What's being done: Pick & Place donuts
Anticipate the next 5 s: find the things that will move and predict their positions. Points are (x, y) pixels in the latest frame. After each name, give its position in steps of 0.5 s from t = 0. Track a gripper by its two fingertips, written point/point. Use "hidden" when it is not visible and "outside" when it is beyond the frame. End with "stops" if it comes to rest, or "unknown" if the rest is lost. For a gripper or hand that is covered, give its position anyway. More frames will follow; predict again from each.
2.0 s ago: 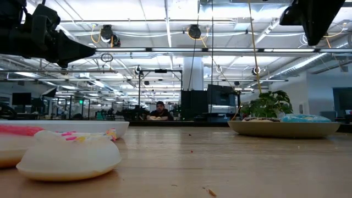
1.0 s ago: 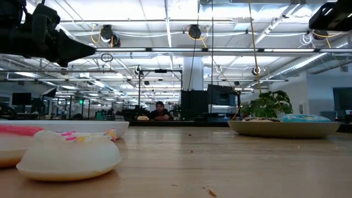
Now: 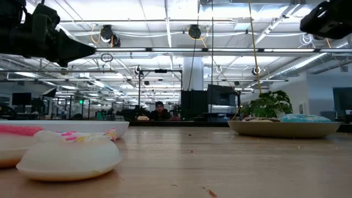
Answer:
pink frosted donut: hidden hidden hidden hidden hidden (332, 7) (309, 14) (296, 22) (286, 28) (265, 60) (265, 91)
robot's right gripper: outside outside outside outside outside (347, 20)/(342, 23) (296, 26)/(295, 28) (288, 37)/(287, 39) (280, 41)/(279, 43) (256, 64)/(256, 64) (256, 108)/(255, 108)

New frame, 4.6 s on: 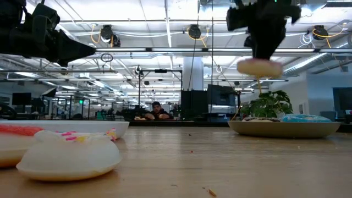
pink frosted donut: (260, 68) (266, 97) (270, 115) (269, 116) stops
robot's left gripper: (97, 51)/(96, 50) (97, 51)/(96, 50) (97, 51)/(96, 50) (97, 51)/(96, 50) (97, 52)/(96, 51) (96, 55)/(96, 54) (97, 51)/(96, 50) (100, 3)/(100, 2) outside outside outside
robot's right gripper: (256, 76)/(256, 76) (258, 114)/(257, 114) (264, 120)/(260, 120) (246, 89)/(243, 91) outside (280, 20)/(280, 20) (301, 22)/(301, 22) (291, 16)/(291, 16) (284, 47)/(284, 47) (283, 23)/(283, 23) (283, 28)/(283, 28)

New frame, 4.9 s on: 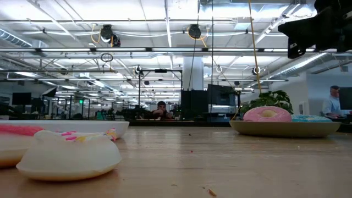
pale donut with dark topping: hidden hidden hidden hidden hidden hidden hidden hidden (23, 9) (19, 9) (35, 17)
robot's left gripper: outside outside outside outside outside outside outside outside (30, 27)/(18, 8) (21, 26)/(7, 6) (30, 29)/(19, 11)

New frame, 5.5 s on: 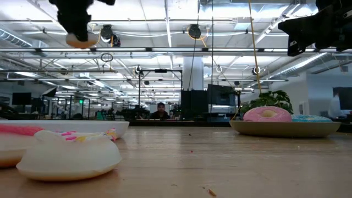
pale donut with dark topping: (82, 40) (79, 82) (76, 118) (74, 126) stops
robot's left gripper: (84, 52)/(83, 46) (88, 102)/(86, 101) (80, 126)/(80, 127) (74, 131)/(70, 132) (77, 131)/(73, 131) (101, 92)/(97, 79) (46, 8)/outside outside outside outside outside

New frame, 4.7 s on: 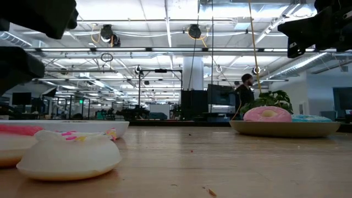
pale donut with blue icing: hidden hidden hidden (10, 1) (37, 14) (44, 53) (26, 106) (24, 109) (28, 114) (24, 122) (26, 127)
pale donut with red icing: (10, 146) (15, 145) (21, 144) (24, 144) stops
robot's left gripper: outside outside outside outside (57, 18)/(43, 1) (63, 51)/(52, 42) (33, 112)/(20, 110) (29, 116)/(16, 115) (32, 122)/(21, 123) (35, 129)/(21, 130) (36, 122)/(7, 117)

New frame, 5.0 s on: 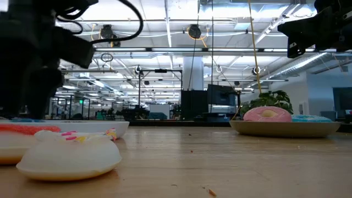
robot's left gripper: (36, 122)/(7, 117) (67, 72)/(56, 58) (56, 50)/(55, 49) outside outside (93, 9)/(90, 5) (105, 26)/(101, 23) (118, 51)/(72, 21) (87, 91)/(2, 76) (77, 115)/outside (74, 132)/outside

